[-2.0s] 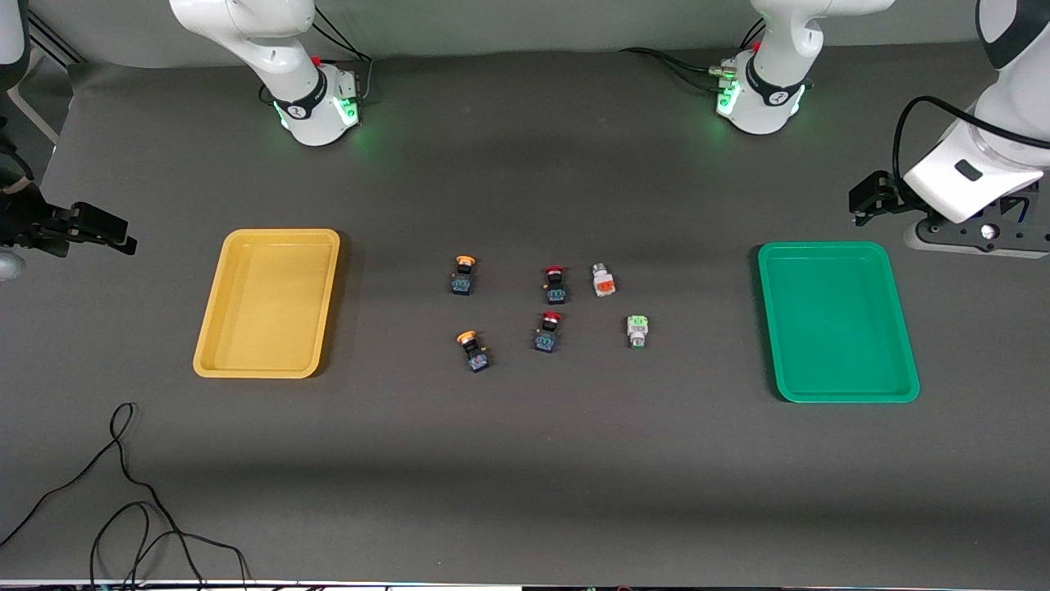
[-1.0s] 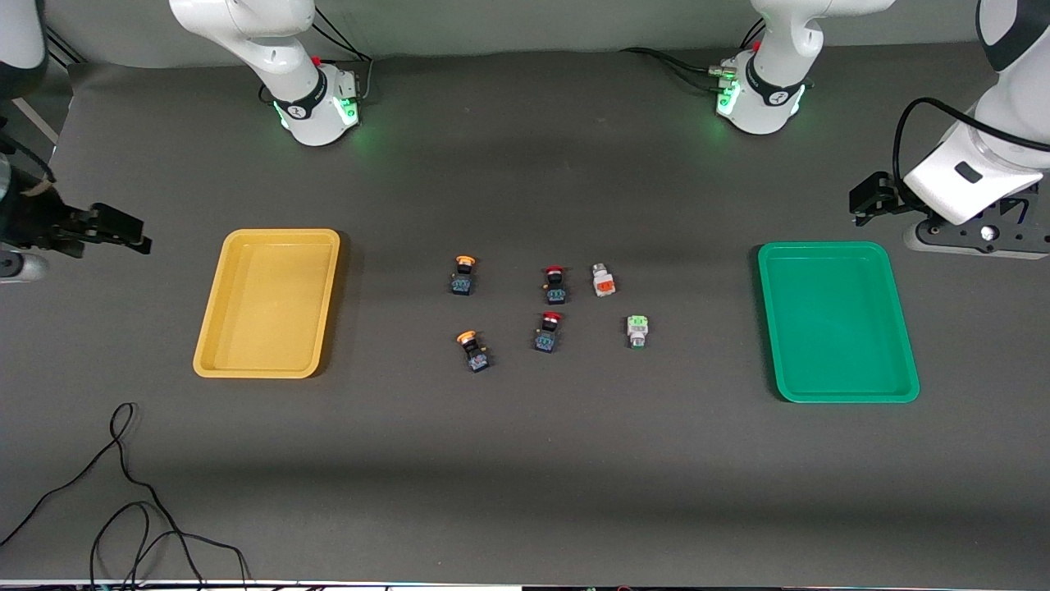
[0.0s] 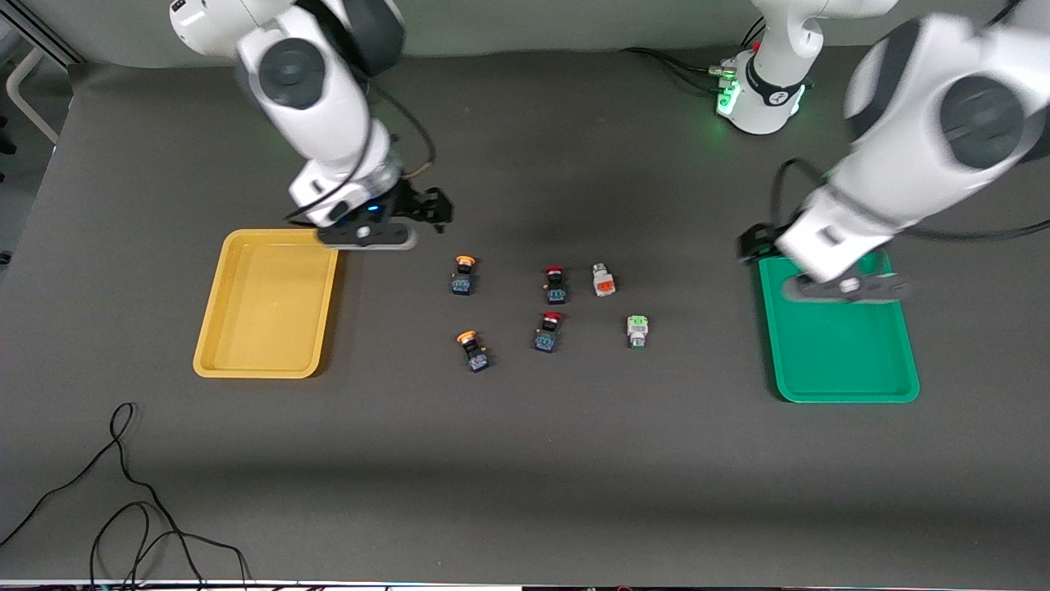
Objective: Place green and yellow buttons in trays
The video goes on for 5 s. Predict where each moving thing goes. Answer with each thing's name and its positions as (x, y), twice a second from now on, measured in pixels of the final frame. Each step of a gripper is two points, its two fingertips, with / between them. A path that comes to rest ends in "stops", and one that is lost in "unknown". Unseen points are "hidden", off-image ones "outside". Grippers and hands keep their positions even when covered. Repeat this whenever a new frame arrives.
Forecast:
yellow-capped black button: (463, 274) (463, 274) (463, 274) hidden hidden hidden (240, 302) (211, 305) (240, 312) stops
white and green button: (637, 330) (637, 330) (637, 330) hidden hidden hidden (917, 323) (881, 329) (865, 332) hidden (863, 330)
robot's left gripper: (751, 260)/(810, 260) (659, 316)/(708, 314) (630, 339)/(674, 335) (623, 331)/(665, 329) (631, 331)/(649, 329) (707, 313)/(728, 310) (892, 309)/(914, 313) (868, 323)/(887, 326) (865, 321)/(896, 327) (779, 289)/(833, 291) (635, 296)/(683, 290)
robot's right gripper: (384, 229)/(437, 229) (430, 237)/(479, 238) (435, 269)/(478, 269) (441, 286)/(479, 286) (454, 291)/(472, 291) (435, 274)/(456, 275) (278, 315)/(301, 312) (196, 325)/(216, 322) (235, 327)/(254, 324) (213, 346)/(254, 336) (206, 359)/(254, 350)

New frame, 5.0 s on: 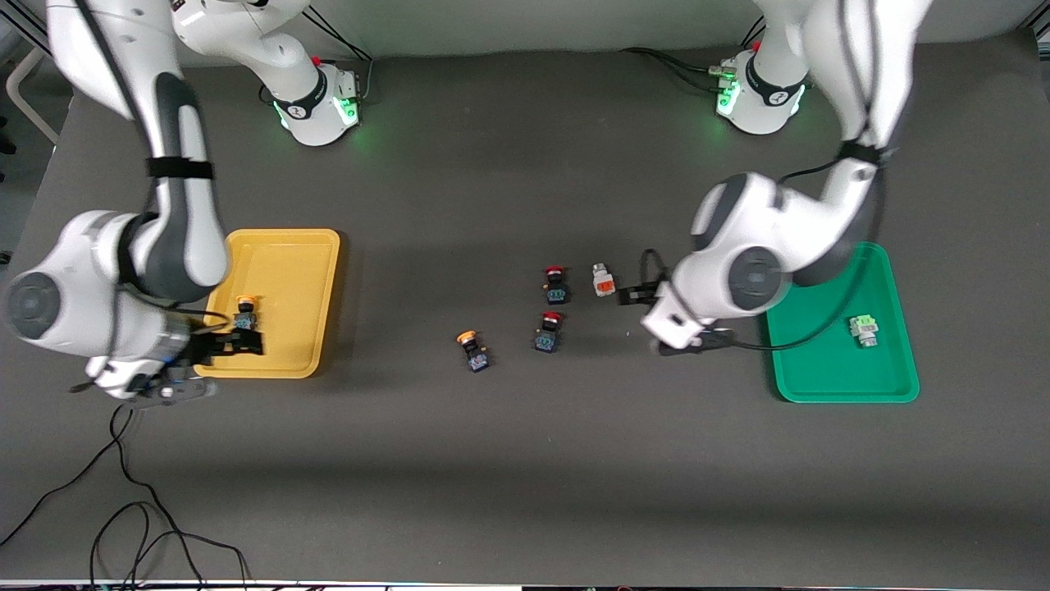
yellow-capped black button: (472, 351) (472, 351) (472, 351) hidden hidden hidden hidden hidden (287, 314) (292, 309) (297, 305)
white and orange button: (602, 281) hidden hidden (602, 281) (602, 281) (657, 279) (707, 295) (756, 312) (806, 328) (811, 329) (815, 330)
robot's left gripper: (627, 297)/(674, 290) (579, 289)/(619, 281) (590, 286)/(630, 277) (596, 284)/(625, 278) (601, 285)/(618, 281) (660, 284)/(680, 278) (774, 300)/(797, 300) (812, 331)/(832, 333) (798, 331)/(817, 333) (798, 331)/(817, 333) (809, 333)/(828, 334)
robot's right gripper: (214, 360)/(261, 350) (361, 365)/(406, 344) (437, 380)/(479, 361) (456, 374)/(495, 357) (468, 372)/(495, 362) (473, 373)/(491, 367) (457, 365)/(476, 358) (378, 352)/(400, 347) (278, 334)/(299, 332) (265, 323)/(284, 321) (286, 320)/(306, 319)

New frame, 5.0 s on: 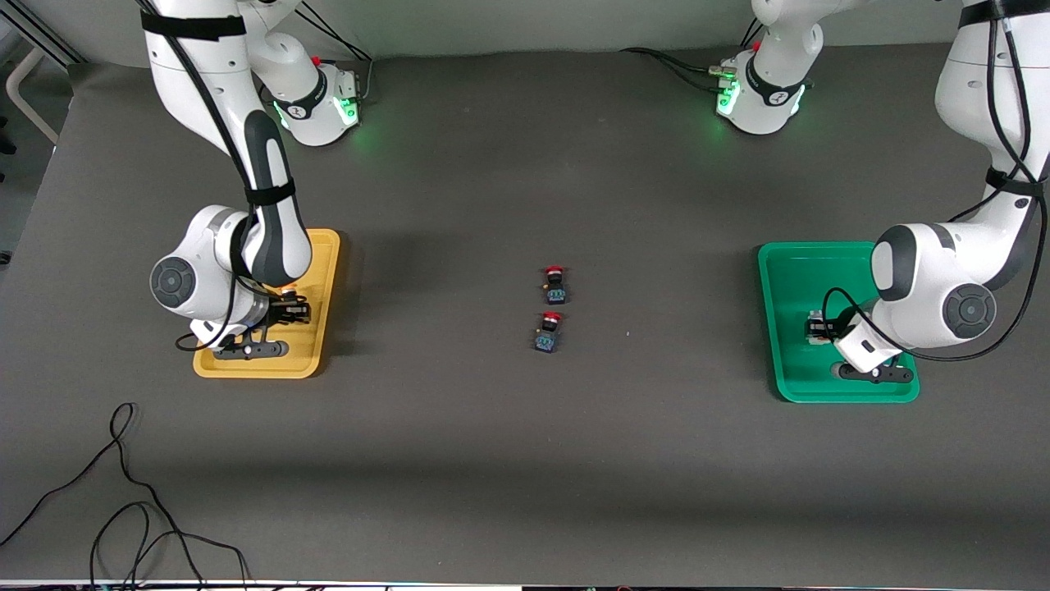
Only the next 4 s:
robot's left gripper: (809, 333)/(828, 334) (807, 334)/(845, 335) (868, 289)/(930, 293) (892, 217)/(965, 224) (859, 211)/(933, 218) (862, 215)/(935, 220) (837, 195)/(908, 202) (841, 210)/(913, 218) (842, 214)/(915, 221)
robot's right gripper: (286, 320)/(305, 319) (274, 327)/(315, 323) (248, 325)/(295, 320) (210, 307)/(263, 300) (153, 276)/(213, 269) (96, 250)/(156, 244) (78, 243)/(138, 239) stops

